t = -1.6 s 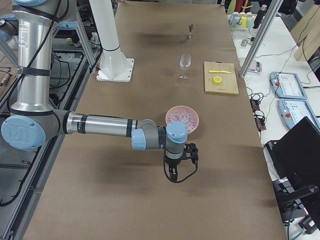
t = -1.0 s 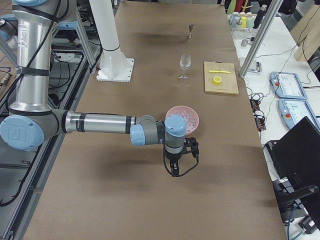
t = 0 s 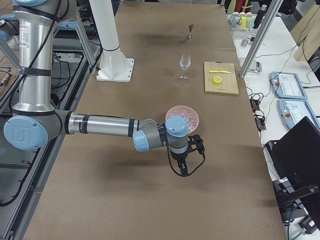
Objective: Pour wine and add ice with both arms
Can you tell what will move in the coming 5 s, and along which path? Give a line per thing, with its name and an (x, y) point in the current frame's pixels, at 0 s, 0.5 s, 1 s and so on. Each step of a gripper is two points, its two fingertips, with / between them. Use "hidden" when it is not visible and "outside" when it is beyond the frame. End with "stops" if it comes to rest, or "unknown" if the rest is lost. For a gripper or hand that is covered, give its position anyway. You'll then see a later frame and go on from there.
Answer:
robot's left gripper: outside/(184, 2) outside (199, 3)/(195, 7) (195, 17)/(193, 21) (190, 18)/(190, 23) (188, 15)/(189, 21) (185, 20)/(187, 25) (186, 23)/(187, 28) (186, 26)/(188, 31) (187, 29)/(189, 34) (187, 30)/(189, 35)

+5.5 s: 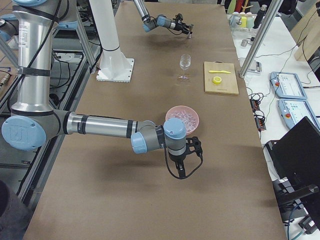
steel jigger: (190, 31) (190, 31) (190, 31) (190, 31) (191, 31) (191, 30) (191, 30) (191, 32) (185, 36) (180, 40) (176, 43)
robot's left gripper: (189, 30)/(191, 35) (190, 30)/(192, 36) (190, 31)/(192, 36) (191, 33)/(192, 35) (191, 33)/(192, 35) (192, 33)/(192, 34) (193, 32)/(194, 34) (193, 35)/(193, 37) (187, 42)/(186, 43) (182, 45)/(181, 46) (176, 50)/(174, 51)

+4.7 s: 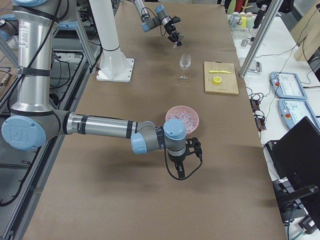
steel jigger: (178, 41) (176, 44) (173, 47) (173, 48) (173, 49) (173, 49) (175, 49) (178, 48) (179, 48) stops
robot's left gripper: (180, 47)/(178, 48) (176, 52)/(173, 52) (174, 56)/(172, 56) (174, 57)/(172, 58) (174, 57)/(172, 58) (174, 57)/(172, 58) (177, 55)/(175, 56) (179, 54)/(177, 56) (180, 56)/(178, 57) stops

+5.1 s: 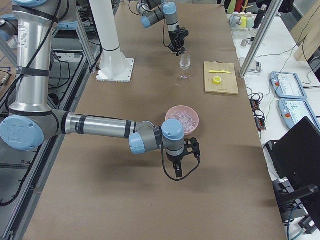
steel jigger: (180, 50) (180, 50) (181, 50) (182, 50) (182, 50) (183, 49) (184, 48) (184, 47) stops
robot's left gripper: (179, 57)/(177, 58) (179, 56)/(177, 58) (180, 56)/(178, 58) (180, 56)/(178, 57) (181, 54)/(178, 56) (182, 53)/(180, 55) (183, 51)/(181, 53) (184, 49)/(181, 51) stops

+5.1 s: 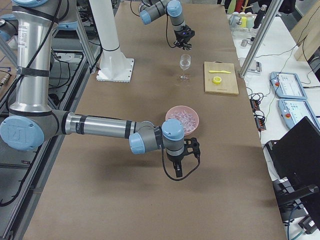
steel jigger: (186, 46) (189, 40) (191, 33) (193, 25) (195, 18) (195, 17) (192, 22) (188, 29) (189, 30) stops
robot's left gripper: (186, 49)/(183, 51) (189, 46)/(186, 47) (194, 36)/(192, 38) (198, 26)/(197, 27) (195, 22)/(194, 24) (197, 22)/(196, 23) (195, 24)/(194, 25) (190, 34)/(189, 35) (192, 31)/(192, 33) (193, 28)/(193, 29) (192, 32)/(193, 33)

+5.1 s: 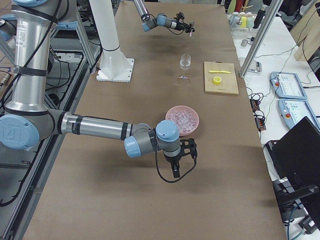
steel jigger: (191, 28) (188, 33) (185, 37) (183, 41) stops
robot's left gripper: (192, 32)/(193, 34) (187, 41)/(188, 43) (185, 43)/(185, 45) (185, 43)/(186, 45) (186, 43)/(186, 45) (185, 42)/(186, 46) (184, 40)/(185, 46) (187, 36)/(187, 42) (190, 29)/(190, 35) (193, 20)/(191, 27) (195, 5)/(190, 12)
robot's right gripper: (175, 158)/(178, 175) (175, 159)/(178, 176) (175, 159)/(178, 176) (175, 159)/(177, 176) (175, 160)/(177, 176) (175, 160)/(177, 176) (175, 160)/(177, 176) (175, 160)/(177, 176) (175, 159)/(177, 176) (175, 158)/(178, 175) (179, 151)/(181, 168)

